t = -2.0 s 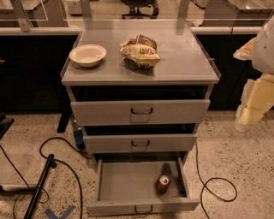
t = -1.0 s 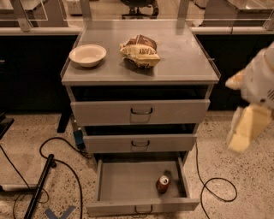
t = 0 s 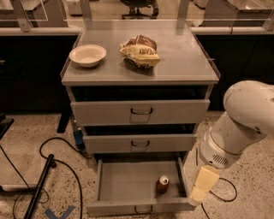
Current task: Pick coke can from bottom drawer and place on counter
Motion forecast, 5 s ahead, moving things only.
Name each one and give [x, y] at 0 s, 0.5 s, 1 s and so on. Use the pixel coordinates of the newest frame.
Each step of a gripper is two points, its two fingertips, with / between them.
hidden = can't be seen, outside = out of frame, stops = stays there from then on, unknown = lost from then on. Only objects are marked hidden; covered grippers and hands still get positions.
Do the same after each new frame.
robot gripper: [200, 146]/[194, 203] [197, 148]/[191, 203] [191, 152]/[186, 203] [181, 143]/[176, 187] [180, 136]/[176, 178] [188, 124]/[184, 166] [202, 99]/[198, 141] [204, 104]/[199, 145] [212, 117]/[206, 155] [214, 133]/[208, 168] [211, 138]/[207, 174]

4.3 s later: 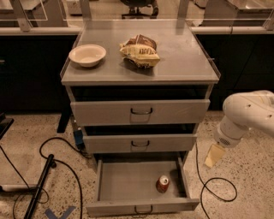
robot gripper: [215, 131]/[208, 166] [212, 137]/[207, 172] [209, 142]/[206, 178] [206, 146]/[207, 183] [204, 147]/[208, 187] [202, 150]/[211, 191] [205, 152]/[214, 195] [205, 155]/[219, 198] [203, 156]/[219, 198] [210, 152]/[225, 195] [220, 149]/[232, 194]

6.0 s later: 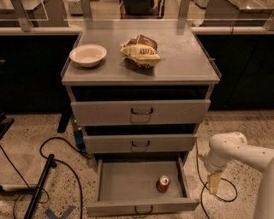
robot gripper: [199, 156]/[213, 193] [191, 161]/[208, 196] [187, 162]/[205, 197] [176, 165]/[196, 197] [169, 168]/[191, 198] [168, 169]/[188, 200] [161, 170]/[180, 202] [161, 170]/[180, 202] [155, 167]/[175, 198] [154, 168]/[174, 199] [154, 171]/[173, 199]

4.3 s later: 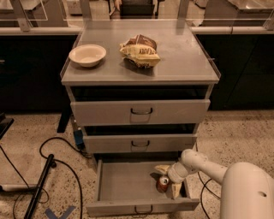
robot gripper: [155, 167]/[175, 198] [154, 170]/[174, 199] [152, 165]/[173, 193] [152, 161]/[174, 188] [154, 163]/[175, 190] [154, 164]/[174, 191] [154, 164]/[174, 192] [149, 165]/[168, 193] [150, 164]/[168, 192] [150, 171]/[162, 188] [151, 175]/[159, 186]

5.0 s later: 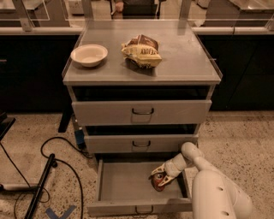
red coke can: [159, 182] [159, 182] [169, 174] [185, 162] [201, 150] [206, 139] [210, 133] [215, 126] [237, 108] [264, 86] [272, 61]
robot gripper: [151, 175]/[159, 186] [151, 175]/[159, 186] [161, 166]/[168, 178] [176, 154]/[182, 166] [191, 141]/[196, 154] [196, 130]/[202, 144] [198, 124]/[205, 139] [203, 118]/[210, 133] [224, 100]/[230, 115] [249, 76]/[253, 93] [261, 50]/[263, 69]

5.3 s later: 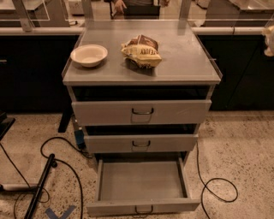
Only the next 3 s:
red coke can: [272, 44] [239, 28] [202, 33] [200, 35] [191, 41] [179, 50] [167, 59]
robot gripper: [263, 32]/[265, 53] [228, 17]/[232, 40] [190, 24]/[199, 46] [188, 26]/[198, 47] [179, 33]/[188, 53] [167, 44]/[173, 61] [155, 54]/[159, 69]

